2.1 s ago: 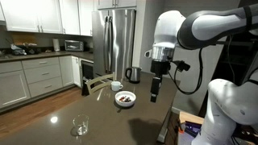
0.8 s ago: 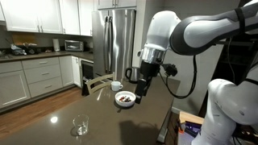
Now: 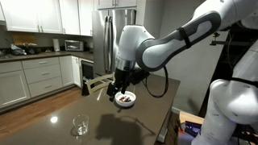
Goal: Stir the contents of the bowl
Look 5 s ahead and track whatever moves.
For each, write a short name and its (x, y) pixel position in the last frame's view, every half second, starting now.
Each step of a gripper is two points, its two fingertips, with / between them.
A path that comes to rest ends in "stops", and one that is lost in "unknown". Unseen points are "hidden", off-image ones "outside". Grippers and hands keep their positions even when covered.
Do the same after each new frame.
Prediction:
gripper: (123, 94)/(112, 101) (124, 92)/(113, 99) (125, 97)/(115, 106) (123, 97)/(113, 107) (124, 92)/(114, 100) (129, 95)/(120, 105) (130, 97)/(122, 108) (128, 96)/(121, 107) (127, 97)/(122, 107) (125, 96)/(121, 106) (124, 98)/(122, 104)

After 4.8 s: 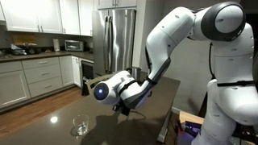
metal spoon: hidden hidden hidden hidden (125, 95) (126, 93) (127, 94) (125, 95) (121, 96) (118, 96) (115, 96)
gripper: (124, 97)/(121, 105) (123, 100)/(123, 102) (123, 99)/(122, 100) (123, 98)/(123, 99) (124, 92)/(123, 92) (126, 90)/(126, 90) (127, 90)/(126, 91) (125, 92)/(124, 93) (121, 93)/(120, 94) (118, 93)/(118, 93) (115, 92)/(115, 93)

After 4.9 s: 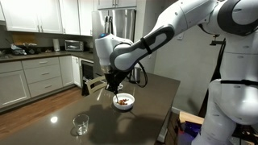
metal spoon: (117, 96) (109, 91) (107, 88) (105, 89) (106, 87) (112, 88) (115, 89) (118, 91) (119, 92) (120, 94) (121, 96)
gripper: (117, 93)/(116, 93) (108, 86)/(108, 86) (107, 82)/(106, 83) (105, 83)/(104, 83) (105, 79)/(105, 79) (113, 79)/(112, 80) (114, 82)/(114, 82) (116, 84)/(115, 84) (117, 84)/(116, 84) (118, 87)/(118, 87) (120, 90)/(119, 90)

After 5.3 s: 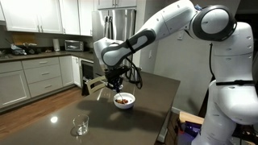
white bowl of food: (124, 101) (123, 101) (122, 102) (120, 102) (118, 101) (117, 100) (117, 99) (115, 98) (114, 97) stops
metal spoon: (121, 96) (118, 97) (114, 97) (111, 95) (111, 92) (112, 91) (112, 90) (111, 90) (111, 90) (111, 89) (110, 87)
gripper: (119, 91)/(118, 92) (116, 94)/(115, 94) (113, 93)/(112, 93) (109, 89)/(108, 90) (110, 85)/(109, 86) (112, 84)/(111, 84) (113, 84)/(112, 85) (111, 85)/(111, 85) (109, 85)/(109, 85) (109, 83)/(108, 83) (111, 79)/(111, 79)

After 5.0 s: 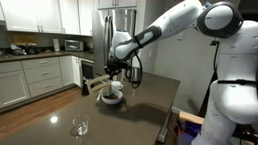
metal spoon: (110, 87) (113, 88) (115, 88) (113, 90) (111, 92) (109, 94) (108, 91) (108, 88) (111, 88) (115, 90) (117, 92)
gripper: (111, 79)/(111, 79) (114, 80)/(113, 80) (116, 82)/(115, 82) (116, 86)/(116, 86) (114, 90)/(114, 90) (109, 92)/(109, 92) (106, 87)/(105, 87) (108, 82)/(107, 82) (112, 83)/(111, 83) (116, 86)/(115, 86) (118, 91)/(118, 91)

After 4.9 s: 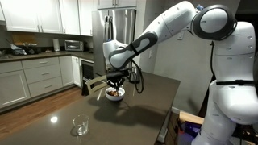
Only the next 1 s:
gripper: (118, 90)/(118, 90) (118, 95)/(118, 95) (119, 94)/(112, 97)

